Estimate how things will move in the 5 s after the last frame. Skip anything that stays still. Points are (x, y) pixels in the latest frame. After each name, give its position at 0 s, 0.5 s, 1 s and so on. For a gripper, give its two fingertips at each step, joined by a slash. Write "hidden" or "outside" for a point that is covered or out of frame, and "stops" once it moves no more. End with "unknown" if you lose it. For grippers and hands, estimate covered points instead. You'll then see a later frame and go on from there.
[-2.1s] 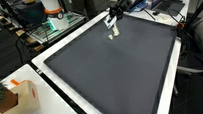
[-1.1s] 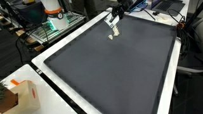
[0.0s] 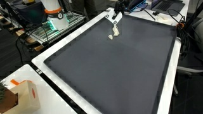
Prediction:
white dough scraper with markers: (114, 17) (117, 14) (119, 10) (120, 6) (119, 3) (118, 2) (117, 1) (117, 5) (117, 10) (116, 15) (115, 19)
gripper: (114, 19)/(114, 19) (117, 17)/(117, 17) (120, 13)/(120, 13) (121, 9)/(121, 9) (120, 6)/(120, 6) (120, 2)/(120, 2) (120, 0)/(120, 0) (120, 7)/(120, 6) (116, 14)/(116, 14) (117, 19)/(117, 19) (117, 22)/(117, 22)

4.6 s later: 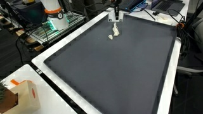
white dough scraper with markers: (116, 16) (115, 19) (115, 22) (113, 22) (112, 22) (112, 22) (116, 22) (119, 22) (121, 22) (117, 22) (113, 22)
gripper: (117, 19)/(117, 19) (117, 23)/(117, 23) (116, 24)/(116, 24) (115, 25)/(115, 24) (112, 24)/(112, 24) (114, 25)/(114, 24) (118, 25)/(118, 24) (122, 24)/(122, 24) (123, 24)/(123, 24) (119, 24)/(119, 24) (114, 25)/(114, 25)

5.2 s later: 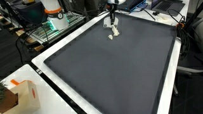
white dough scraper with markers: (111, 22) (107, 23) (108, 24) (112, 23) (116, 22) (116, 22) (114, 23) (112, 23) (107, 23) (102, 22) (103, 16)
gripper: (112, 25)/(112, 25) (108, 26)/(108, 26) (110, 26)/(109, 26) (114, 26)/(113, 26) (118, 24)/(118, 24) (120, 24)/(120, 24) (119, 24)/(119, 24) (114, 26)/(114, 26) (109, 27)/(108, 27) (104, 25)/(104, 25) (104, 19)/(104, 19)

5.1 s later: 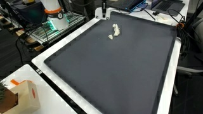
white dough scraper with markers: (103, 14) (107, 7) (111, 3) (110, 4) (110, 7) (112, 12) (111, 16) (110, 20) (111, 22) stops
gripper: (104, 17)/(104, 17) (108, 10)/(108, 10) (113, 6)/(113, 6) (112, 7)/(112, 7) (110, 10)/(110, 10) (112, 15)/(112, 15) (110, 18)/(110, 19) (110, 22)/(110, 22) (110, 25)/(110, 25) (110, 25)/(111, 25) (112, 25)/(112, 25)

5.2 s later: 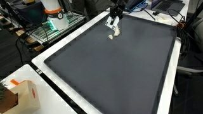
white dough scraper with markers: (112, 22) (114, 19) (115, 15) (116, 11) (117, 9) (117, 6) (115, 6) (115, 7) (113, 10) (114, 13) (114, 16)
gripper: (112, 25)/(112, 25) (113, 22)/(113, 22) (116, 17)/(116, 18) (118, 14)/(118, 15) (119, 11)/(119, 11) (118, 10)/(118, 10) (117, 10)/(117, 9) (116, 11)/(116, 10) (114, 14)/(114, 13) (113, 16)/(113, 16) (113, 19)/(113, 18)

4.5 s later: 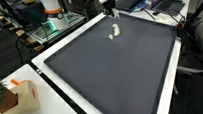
white dough scraper with markers: (114, 13) (114, 16) (114, 19) (115, 20) (116, 20) (116, 19) (116, 16) (117, 12) (115, 9) hidden hidden
gripper: (113, 16)/(113, 16) (113, 19)/(113, 18) (113, 21)/(113, 21) (114, 22)/(114, 22) (115, 22)/(115, 22) (115, 21)/(115, 21) (116, 18)/(116, 18) (116, 13)/(116, 12) (114, 10)/(114, 10) (113, 3)/(114, 3) outside

